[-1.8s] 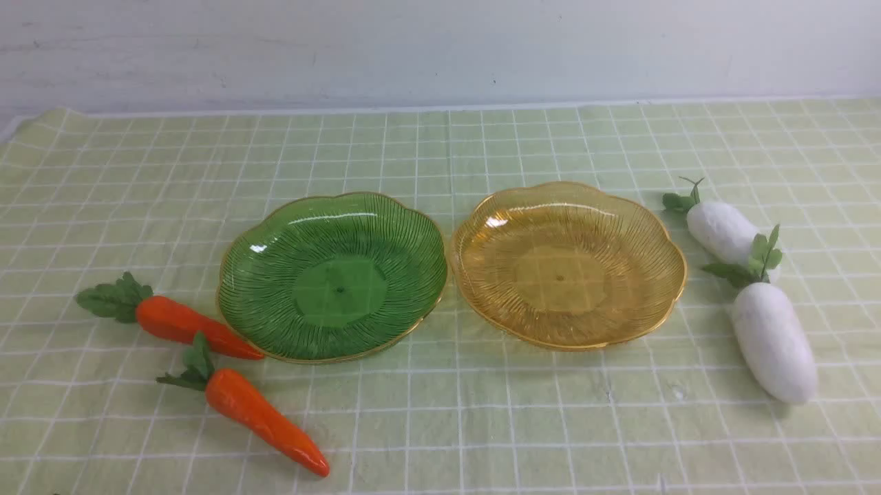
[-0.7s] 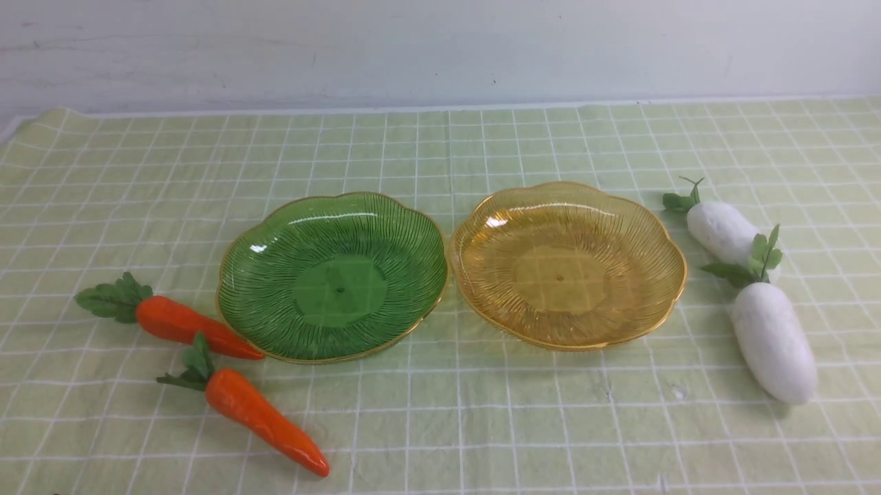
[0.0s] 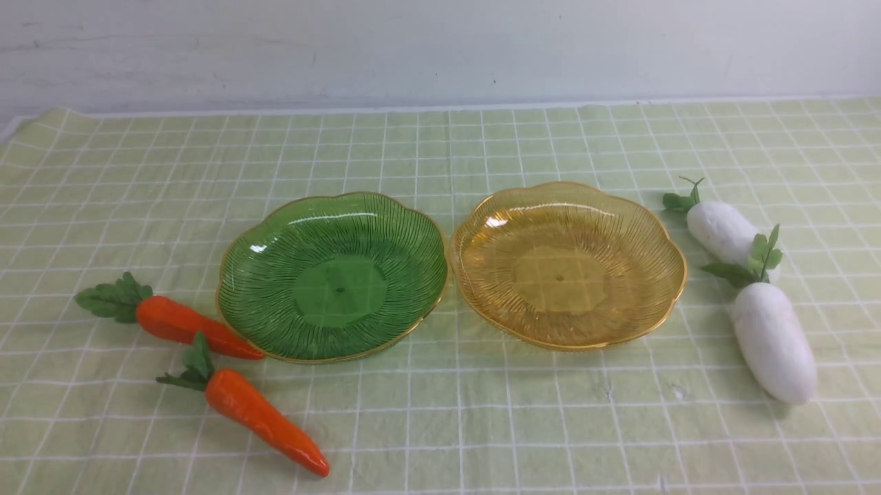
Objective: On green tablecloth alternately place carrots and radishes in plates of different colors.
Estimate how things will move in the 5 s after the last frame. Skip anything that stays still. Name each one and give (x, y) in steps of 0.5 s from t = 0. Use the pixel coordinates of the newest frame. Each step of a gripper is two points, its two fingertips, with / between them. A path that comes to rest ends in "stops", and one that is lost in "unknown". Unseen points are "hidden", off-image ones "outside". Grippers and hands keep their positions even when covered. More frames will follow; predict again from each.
white radish: (769, 329) (769, 329) (769, 329) (769, 329) (769, 328) (768, 326) (731, 269) (657, 212) (623, 254) (604, 257) (600, 257)
robot's left gripper: outside (138, 477)/(138, 477) outside outside outside outside outside outside stops
robot's right gripper: outside outside (867, 430)/(874, 430) (789, 330)/(801, 330) (770, 324)/(813, 321) (740, 352)/(804, 345) (745, 316)/(798, 312) (620, 241)/(660, 240) (608, 261)/(666, 257) (714, 222)/(781, 207) (700, 267)/(755, 258)

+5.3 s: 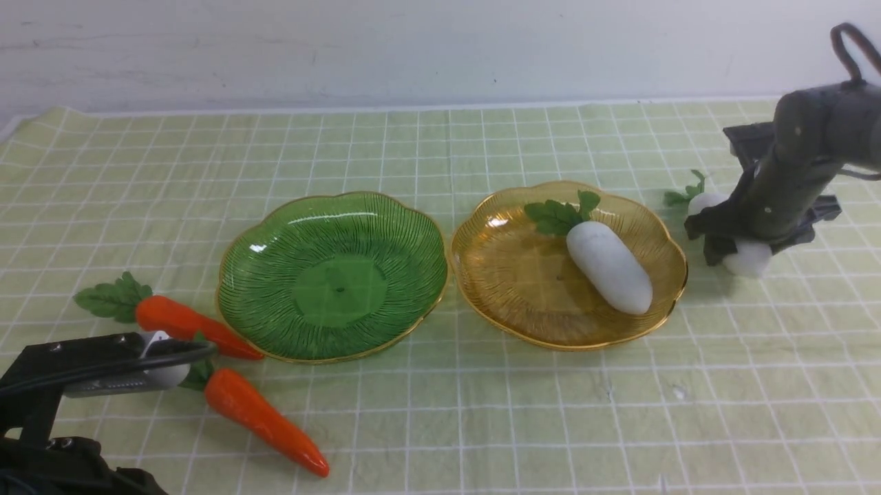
white radish: (724, 230) (670, 164) (573, 256) (563, 287) stops
orange carrot: (252, 408) (252, 408) (252, 408) (252, 408) (252, 408) (252, 408) (252, 408) (271, 363) (295, 307) (334, 248) (344, 253)
robot's left gripper: outside outside outside outside (113, 453)/(172, 429) (190, 435)/(236, 395) (235, 423)/(278, 390) (249, 430)/(275, 417) (114, 365)/(150, 359) (330, 236)/(357, 231) (347, 231)/(389, 223)
robot's right gripper: (713, 258)/(757, 251) (655, 191)/(701, 194) (557, 320)/(609, 299) (551, 256)/(616, 236) (705, 336)/(772, 308) (772, 405)/(838, 366) (767, 398)/(833, 360) (758, 385)/(823, 348) (744, 376)/(809, 340) (722, 381)/(785, 347) (722, 381)/(785, 347)

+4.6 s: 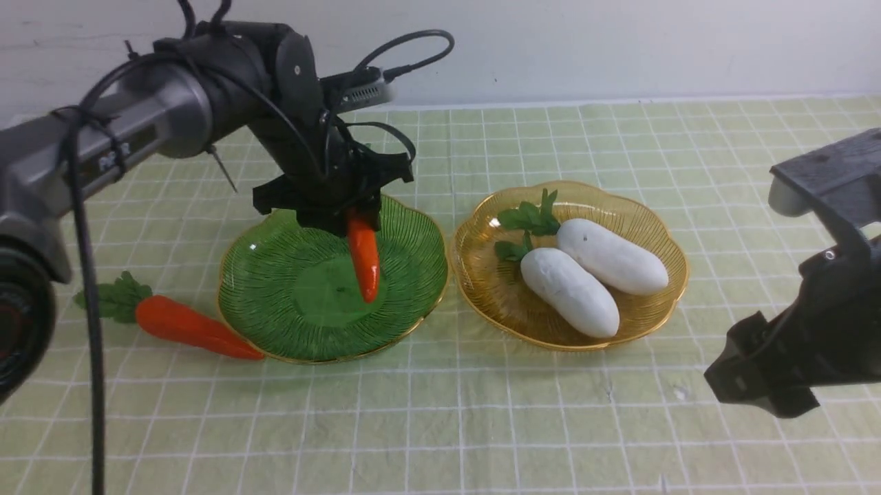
orange carrot: (361, 231) (337, 261) (324, 277) stops
orange carrot: (167, 319) (167, 319) (168, 319) (168, 319) (168, 319) (168, 319) (200, 296) (238, 270) (267, 253) (274, 265) (281, 277)
robot's left gripper: (349, 227)/(375, 222) (338, 210)/(381, 204) (179, 87)/(181, 87) (113, 305)/(120, 303) (137, 336)/(176, 311) (153, 318)/(189, 289) (157, 337)/(192, 310) (140, 262)/(175, 245) (252, 244)/(291, 245) (238, 263)/(293, 268) (237, 266)/(292, 271)
robot's right gripper: (722, 381)/(785, 347) (721, 382)/(783, 348) (721, 383)/(784, 349) (722, 386)/(785, 352) (716, 388)/(779, 356) (713, 390)/(774, 357) (713, 390)/(774, 356) (709, 382)/(770, 349) (713, 377)/(767, 347) outside outside

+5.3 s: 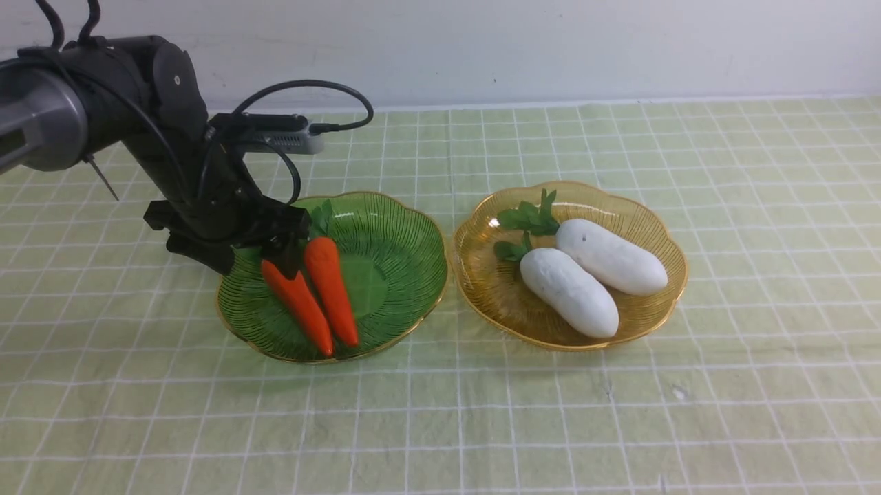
robot's left gripper: (237, 266)/(291, 271) (218, 233)/(231, 235) (157, 141)/(157, 141) (160, 110)/(160, 110) (157, 86)/(157, 86) (85, 253)/(85, 253) (36, 373)/(36, 373) (67, 433)/(67, 433) outside outside outside

